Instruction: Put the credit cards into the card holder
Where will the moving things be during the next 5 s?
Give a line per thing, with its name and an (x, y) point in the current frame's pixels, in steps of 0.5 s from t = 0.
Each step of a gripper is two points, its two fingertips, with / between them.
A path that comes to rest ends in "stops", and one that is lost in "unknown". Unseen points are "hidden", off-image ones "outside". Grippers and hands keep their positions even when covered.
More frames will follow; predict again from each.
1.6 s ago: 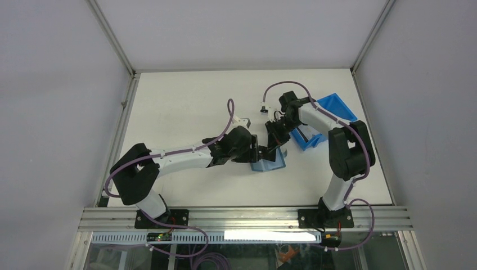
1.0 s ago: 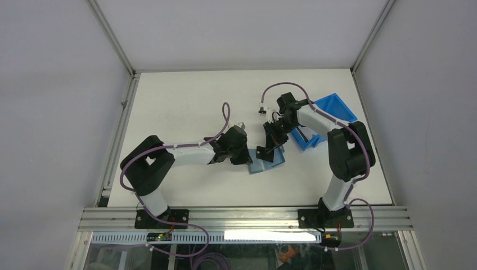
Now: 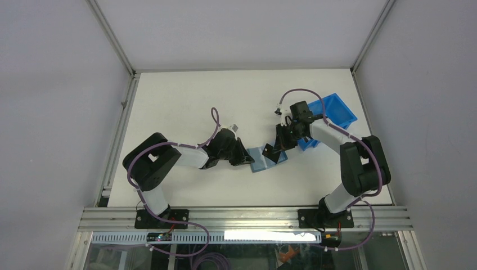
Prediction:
light blue card holder: (267, 158) (265, 155) (263, 153) (262, 152) (260, 152) stops
black credit card: (272, 154) (269, 153) (266, 152) (264, 151) (262, 151) (261, 151) stops
robot's right gripper: (273, 151)/(273, 151) (270, 151)/(270, 151) (267, 150)/(267, 150) (267, 150)/(267, 150) (265, 150)/(265, 150) (263, 151)/(263, 151) (262, 150)/(262, 150) (260, 150)/(260, 150) (256, 154)/(256, 154) (259, 151)/(259, 151) (260, 151)/(260, 151)

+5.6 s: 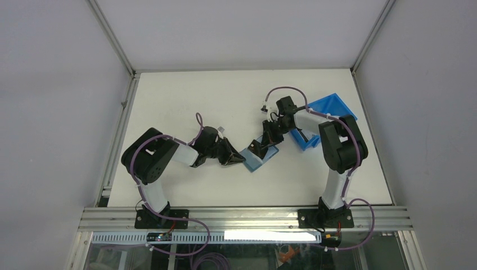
black credit card: (258, 150) (258, 151) (258, 152) (258, 153) (258, 153) (257, 153) (255, 155) (253, 157) (251, 158) (249, 158) (247, 159)
robot's right gripper: (260, 148)/(260, 148) (260, 151)/(261, 151) (259, 153)/(261, 153) (256, 157)/(259, 156) (258, 157)/(263, 155) (260, 156)/(264, 154) (257, 160)/(261, 158) (256, 160)/(261, 157) (252, 158)/(257, 156) (250, 157)/(254, 156) (255, 150)/(255, 150)

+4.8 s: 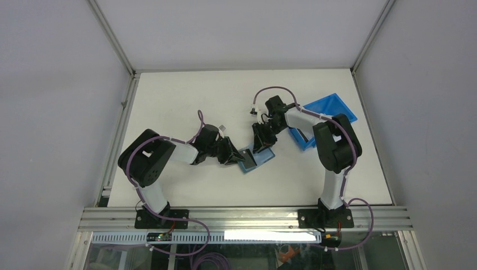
robot's left gripper: (243, 161)/(245, 159) (243, 161)/(245, 159) (243, 161)/(246, 159) (241, 162)/(244, 159) (225, 166)/(228, 164) (226, 163)/(228, 162) (226, 154)/(228, 153) (190, 128)/(205, 126) (205, 144)/(216, 136) (209, 145)/(220, 136) (210, 147)/(220, 137)
robot's right gripper: (253, 152)/(256, 152) (253, 153)/(253, 153) (249, 154)/(249, 154) (250, 154)/(250, 154) (252, 155)/(252, 155) (249, 159)/(249, 159) (250, 157)/(251, 156) (284, 122)/(292, 118) (293, 126)/(308, 121) (288, 134)/(300, 130) (287, 137)/(297, 134)

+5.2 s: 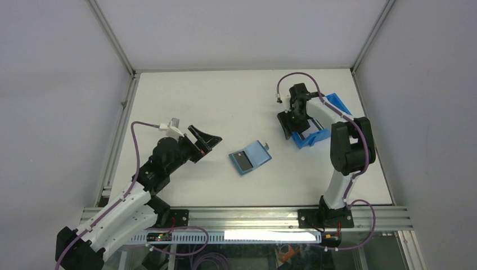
white card with black stripe: (306, 129) (306, 128) (306, 128) (305, 128) (305, 128) (304, 129) (304, 129) (304, 126) (306, 121) (294, 113) (276, 117)
robot's left gripper: (210, 147)/(220, 137) (210, 148)/(220, 138) (210, 149)/(220, 139) (210, 149)/(220, 138) (210, 148)/(220, 138) (210, 148)/(220, 138) (210, 149)/(220, 139) (210, 149)/(220, 139) (211, 149)/(221, 139) (221, 139)/(228, 130) (239, 127)/(241, 117)
robot's right gripper: (287, 138)/(297, 134) (287, 140)/(296, 136) (288, 138)/(295, 135) (290, 136)/(295, 134) (290, 135)/(297, 132) (289, 136)/(295, 134) (290, 133)/(294, 132) (294, 132)/(294, 132) (303, 127)/(303, 127) (298, 113)/(298, 113) (275, 120)/(275, 120)

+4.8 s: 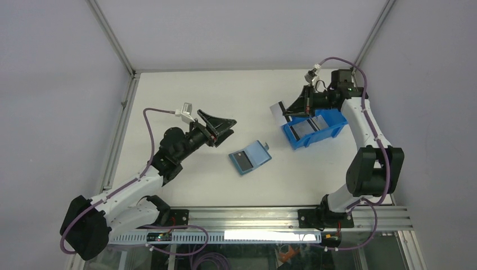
white card with black stripe: (280, 113) (267, 124) (261, 133) (261, 138) (258, 140) (258, 145) (241, 156) (242, 158) stops
robot's left gripper: (232, 130)/(235, 120) (250, 124)/(253, 116) (261, 123)/(261, 123) (260, 131)/(260, 131) (257, 133)/(257, 131) (256, 140)/(256, 140) (235, 153)/(235, 153) (236, 157)/(237, 156) (241, 155)/(241, 155) stops
robot's right gripper: (283, 114)/(283, 114) (269, 124)/(269, 124) (264, 130)/(264, 130) (262, 141)/(263, 141) (262, 149)/(262, 149) (262, 153)/(262, 153) (269, 148)/(274, 144) (264, 152)/(273, 146) (263, 154)/(271, 150) stops

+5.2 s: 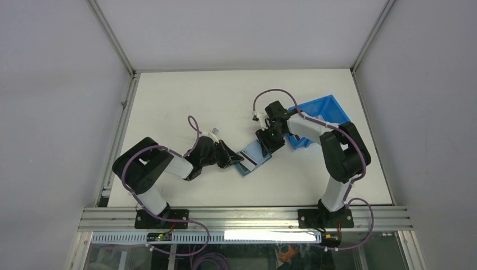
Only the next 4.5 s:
white card with black stripe: (247, 160) (247, 160) (249, 159) (250, 158) (250, 158) (251, 157) (253, 156) stops

